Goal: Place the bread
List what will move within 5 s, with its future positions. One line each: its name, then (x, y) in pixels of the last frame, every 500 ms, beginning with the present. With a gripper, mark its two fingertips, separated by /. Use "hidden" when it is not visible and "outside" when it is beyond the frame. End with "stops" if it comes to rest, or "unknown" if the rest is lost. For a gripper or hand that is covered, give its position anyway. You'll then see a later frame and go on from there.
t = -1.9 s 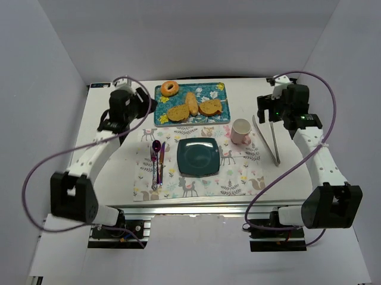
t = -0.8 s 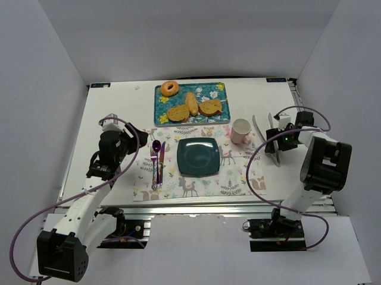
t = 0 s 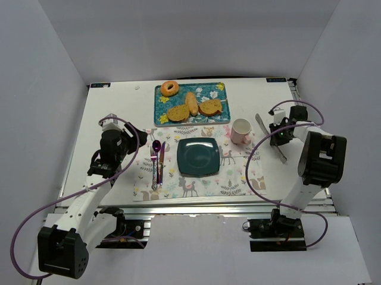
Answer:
metal tongs: (270, 138) (254, 113) (228, 102) (217, 99) (212, 102) (211, 103) (211, 105) (211, 106) (210, 107) (211, 106) (215, 102)
robot's right gripper: (272, 143)/(273, 143) (255, 104)/(259, 100) (227, 105)/(230, 102) (215, 103)/(219, 102) (212, 106)/(217, 106) (211, 107)/(216, 107) (211, 110)/(216, 111) (210, 111)/(215, 111) (210, 111)/(213, 112) (212, 110)/(213, 110) (215, 105)/(217, 105)

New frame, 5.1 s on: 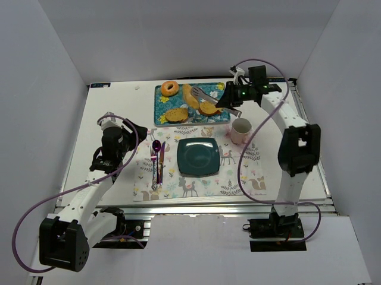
metal tongs: (215, 101) (232, 139) (236, 145) (235, 143) (232, 135) (224, 127) (208, 124) (200, 115) (198, 119) stops
oblong bread roll: (190, 97) (205, 137) (210, 143) (210, 142) (212, 141) stops
robot's right gripper: (216, 106)/(218, 106) (235, 147)/(237, 146) (238, 149)/(241, 147) (236, 149)/(241, 146) (234, 141)/(238, 137) (226, 129)/(228, 125) (209, 129)/(210, 124) (204, 120)/(204, 114) (202, 123)/(203, 117) stops

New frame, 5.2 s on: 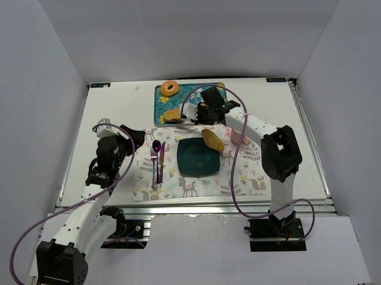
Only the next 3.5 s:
metal tongs: (196, 120) (205, 130) (217, 165) (220, 164) (231, 153) (281, 117) (283, 139) (279, 143)
brown bread slice: (174, 115) (177, 122) (191, 160) (193, 162) stops
robot's left gripper: (133, 139)/(143, 132) (133, 138)/(143, 131) (134, 139)/(144, 132) (133, 139)/(143, 132) (136, 138)/(142, 133) (146, 138)/(146, 137) (145, 142)/(150, 139) (146, 141)/(153, 137)
robot's right gripper: (202, 120)/(202, 118) (214, 138)/(215, 135) (228, 167)/(228, 164) (228, 170)/(228, 163) (230, 157)/(230, 155) (283, 121)/(284, 121) (278, 145)/(287, 146) (278, 131)/(297, 128)

